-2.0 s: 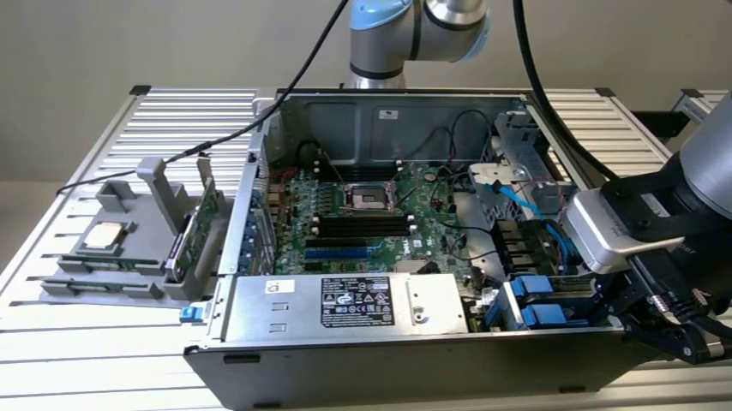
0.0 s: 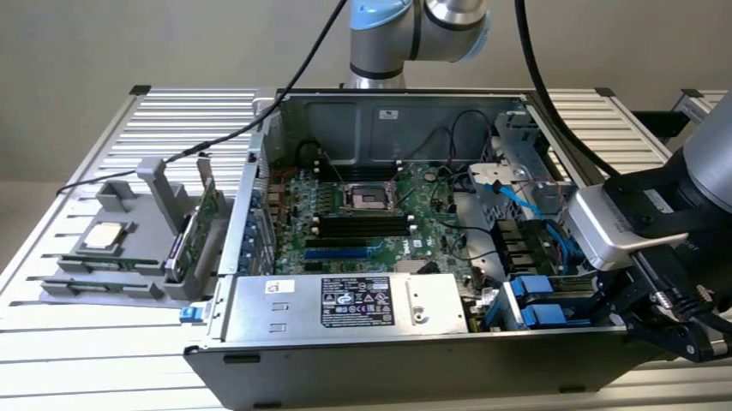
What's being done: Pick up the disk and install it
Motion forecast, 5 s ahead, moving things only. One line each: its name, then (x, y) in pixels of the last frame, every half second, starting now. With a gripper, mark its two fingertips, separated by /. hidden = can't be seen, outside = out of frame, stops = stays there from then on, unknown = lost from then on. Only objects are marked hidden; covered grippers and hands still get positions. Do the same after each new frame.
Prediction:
gripper: (597, 312)/(601, 320) (598, 312)/(602, 319) (606, 304)/(610, 312) stops

